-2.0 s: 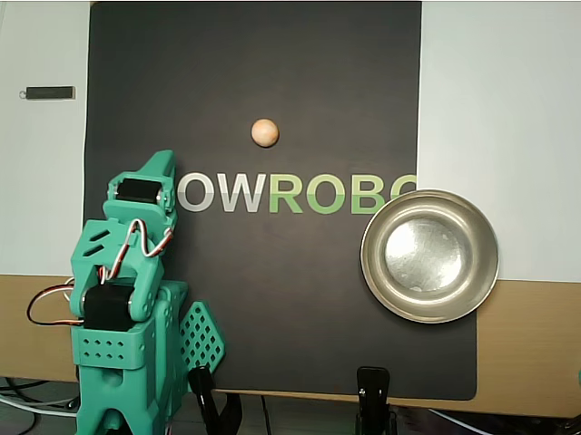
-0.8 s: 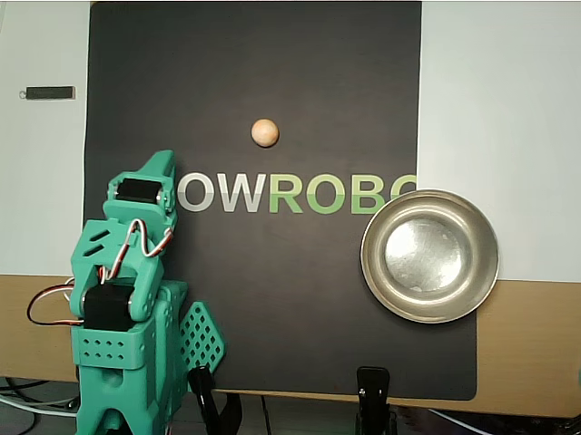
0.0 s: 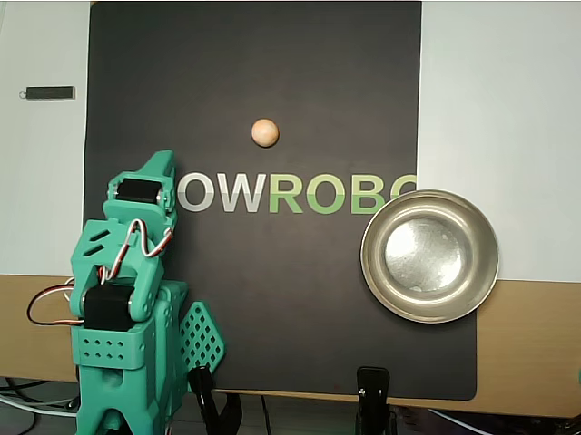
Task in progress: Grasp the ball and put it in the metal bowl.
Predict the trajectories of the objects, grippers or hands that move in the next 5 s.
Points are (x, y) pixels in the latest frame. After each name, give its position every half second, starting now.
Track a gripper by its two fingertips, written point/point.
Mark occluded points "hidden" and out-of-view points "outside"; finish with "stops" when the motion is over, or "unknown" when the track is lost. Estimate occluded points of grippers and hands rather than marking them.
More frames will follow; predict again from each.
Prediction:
teal robot gripper: (168, 152)/(167, 161) (168, 152)/(167, 161) (168, 152)/(167, 161) (168, 152)/(167, 161) (163, 150)/(162, 159) (149, 147)/(147, 158) (155, 124)/(149, 134) (174, 119)/(166, 126) (196, 120)/(185, 124) (214, 122)/(203, 123) (232, 124)/(220, 123)

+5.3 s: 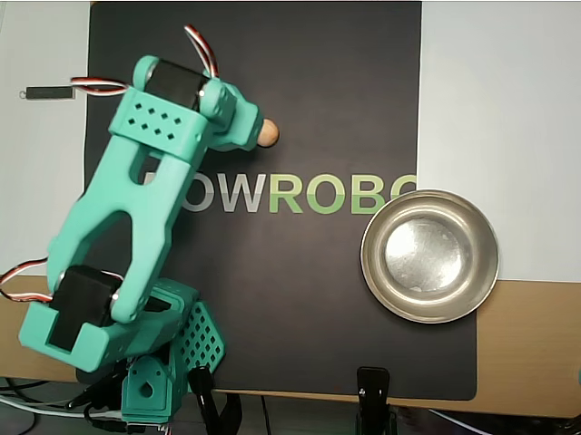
teal robot gripper: (242, 125)/(231, 123) (253, 128)/(242, 125) (262, 129)/(247, 126) (274, 133)/(252, 128) (281, 135)/(254, 130) stops

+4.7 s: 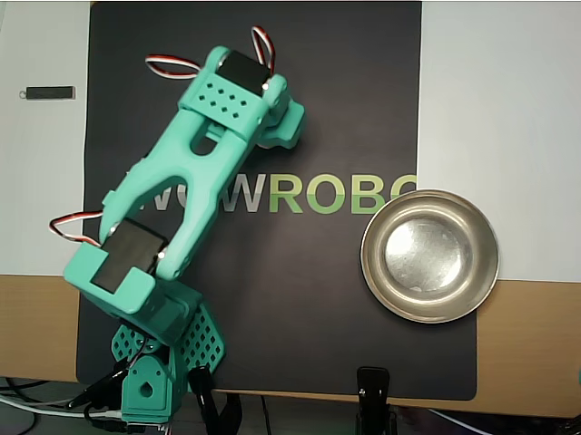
teal robot gripper: (281, 138)/(253, 130) (279, 137)/(253, 130) (277, 137)/(253, 130) (277, 135)/(253, 128) (277, 139)/(252, 131) (278, 154)/(252, 143) (277, 166)/(255, 148) (284, 176)/(266, 155) (303, 196)/(291, 172) (330, 225)/(327, 197) (361, 239)/(361, 210)

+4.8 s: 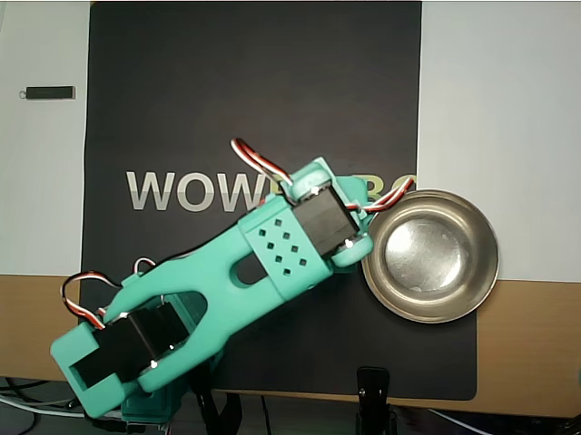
teal robot gripper: (343, 239)/(343, 211) (387, 237)/(388, 209) (407, 258)/(412, 230) (420, 265)/(426, 238) (429, 263)/(434, 238) (430, 263)/(436, 237) (430, 266)/(436, 237) (428, 270)/(436, 237) (428, 270)/(436, 237) (428, 270)/(436, 237) (418, 261)/(424, 229)

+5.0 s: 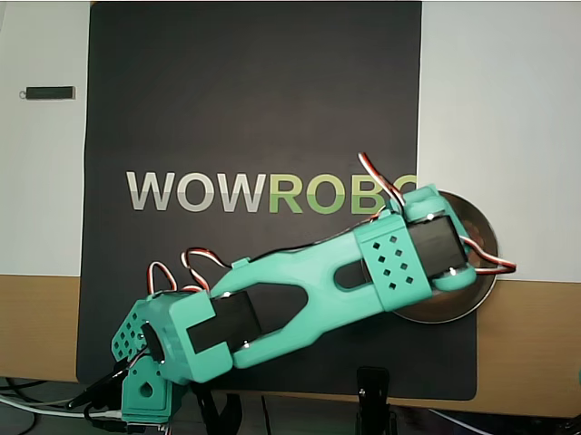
teal robot gripper: (418, 261)/(424, 229) (343, 214)/(347, 183) (264, 173)/(267, 151) (196, 148)/(199, 137) (160, 139)/(163, 128) (139, 139)/(141, 132) (143, 136)/(142, 144) (148, 131)/(147, 141) (153, 130)/(153, 140) (159, 142)/(158, 152) (160, 144)/(159, 154)

